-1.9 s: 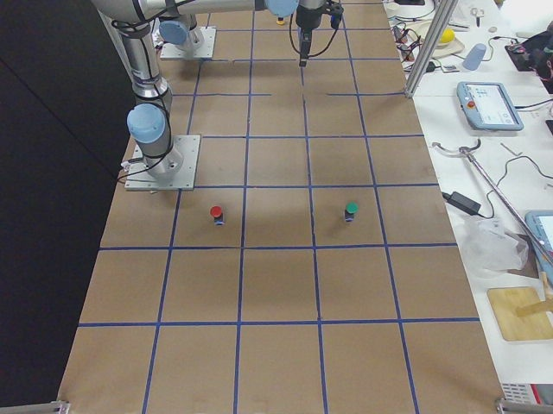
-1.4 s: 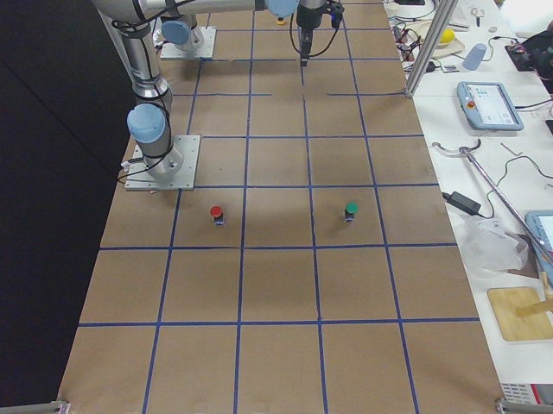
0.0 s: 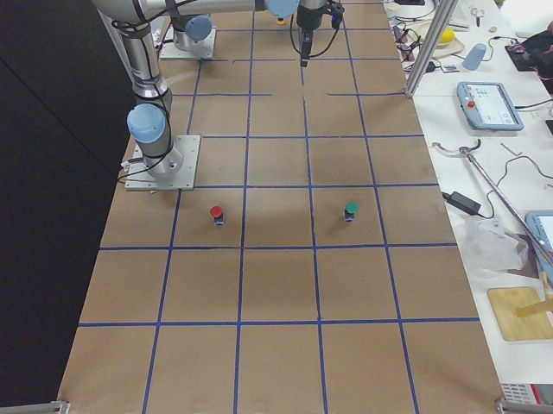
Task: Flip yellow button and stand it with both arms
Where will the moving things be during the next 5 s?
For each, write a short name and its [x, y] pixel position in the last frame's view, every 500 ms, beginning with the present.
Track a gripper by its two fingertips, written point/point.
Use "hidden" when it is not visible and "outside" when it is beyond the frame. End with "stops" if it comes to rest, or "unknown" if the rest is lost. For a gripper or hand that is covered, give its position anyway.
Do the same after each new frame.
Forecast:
yellow push button: [281, 20] [281, 20] [281, 20] [281, 19] [281, 16] [278, 15] [273, 14] [269, 14] hidden hidden hidden
robot's left gripper: outside/[279, 3] [290, 4]/[276, 8] [291, 8]/[277, 12] [288, 12]/[276, 15] [284, 12]/[278, 14] [284, 8]/[278, 10] [275, 13]/[269, 12] [270, 9]/[267, 4] [273, 7]/outside [277, 7]/outside [279, 9]/outside
robot's right gripper: [304, 50]/[303, 66] [304, 50]/[303, 66] [304, 49]/[303, 66] [304, 49]/[303, 66] [304, 50]/[303, 66] [304, 49]/[303, 66] [304, 49]/[303, 66] [305, 49]/[304, 66] [304, 44]/[296, 65] [295, 40]/[277, 60] [300, 29]/[274, 43]

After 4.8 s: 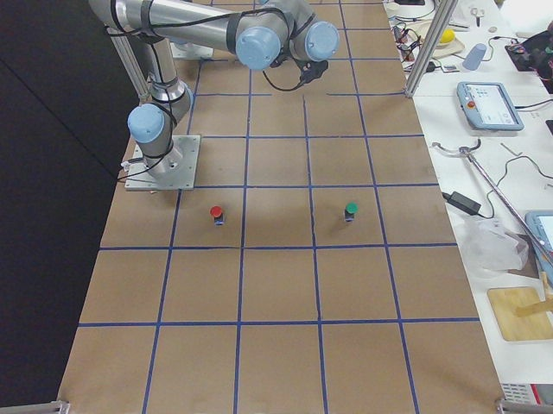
robot's left gripper: [279, 8]/outside [278, 9]/outside [278, 9]/outside [278, 8]/outside [278, 8]/outside [278, 9]/outside [278, 12]/outside [275, 7]/outside [281, 11]/outside [285, 16]/[281, 7] [292, 14]/[288, 13]
robot's right gripper: [296, 38]/[273, 54] [301, 17]/[276, 30] outside/[269, 10] outside/[265, 12] [285, 2]/[267, 13] [281, 4]/[270, 11] [281, 4]/[271, 10] [283, 17]/[274, 24] [271, 57]/[265, 67] [262, 88]/[262, 99] [260, 115]/[266, 125]

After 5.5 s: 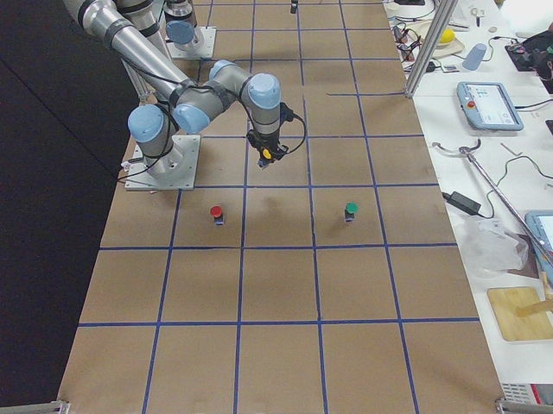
yellow push button: [265, 158] [275, 179] [279, 195] [280, 208] [279, 212] stops
robot's left gripper: [295, 10]/[294, 14] [299, 1]/[298, 10] outside outside stops
robot's right gripper: [263, 151]/[273, 157] [272, 182]/[283, 182] [279, 195]/[290, 192] [277, 210]/[287, 206] [275, 215]/[291, 210] [279, 215]/[305, 210] [292, 195]/[321, 198] [302, 145]/[331, 154] [298, 80]/[321, 94] [288, 49]/[303, 66] [291, 44]/[297, 59]

